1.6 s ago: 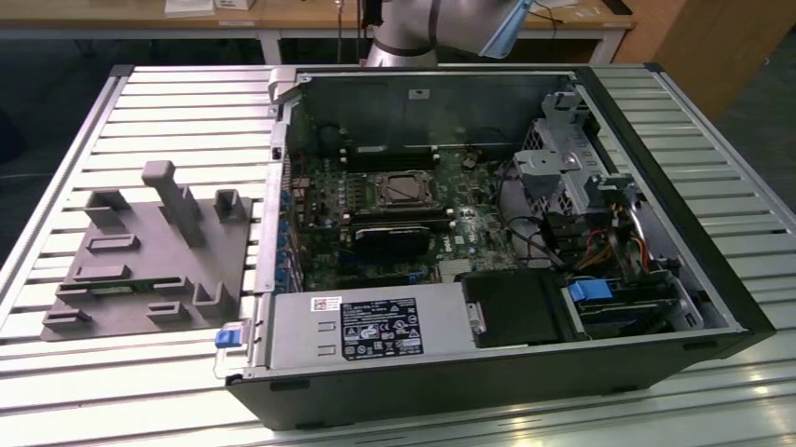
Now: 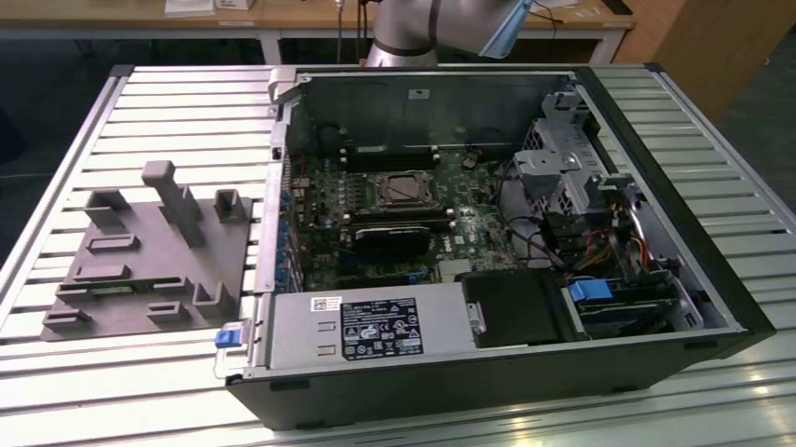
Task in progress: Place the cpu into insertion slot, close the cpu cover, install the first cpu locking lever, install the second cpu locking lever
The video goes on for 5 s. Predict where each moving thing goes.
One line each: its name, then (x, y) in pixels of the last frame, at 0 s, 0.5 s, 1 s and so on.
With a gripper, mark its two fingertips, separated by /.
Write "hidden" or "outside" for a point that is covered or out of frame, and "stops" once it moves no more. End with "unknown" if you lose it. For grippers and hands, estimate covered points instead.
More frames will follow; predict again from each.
gripper: (374, 14)/(374, 14) (374, 14)/(374, 14) (374, 20)/(374, 20) (374, 30)/(374, 30) (374, 39)/(374, 39) (374, 47)/(374, 47) (374, 56)/(374, 56) (374, 64)/(374, 64) (374, 72)/(374, 72) (374, 79)/(374, 79) (374, 87)/(374, 87)

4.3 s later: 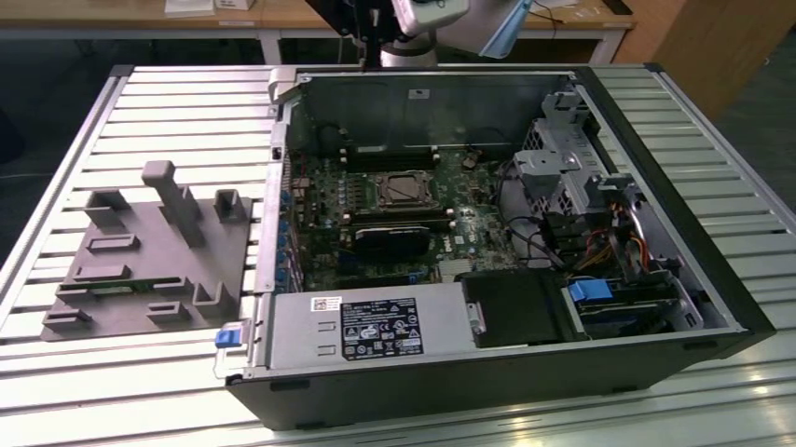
gripper: (374, 76)/(374, 76) (374, 83)/(374, 83) (375, 92)/(375, 92) (375, 100)/(375, 100) (375, 107)/(375, 107) (376, 114)/(376, 114) (377, 120)/(377, 120) (379, 127)/(378, 127) (382, 133)/(382, 133) (386, 138)/(385, 138) (390, 145)/(390, 145)

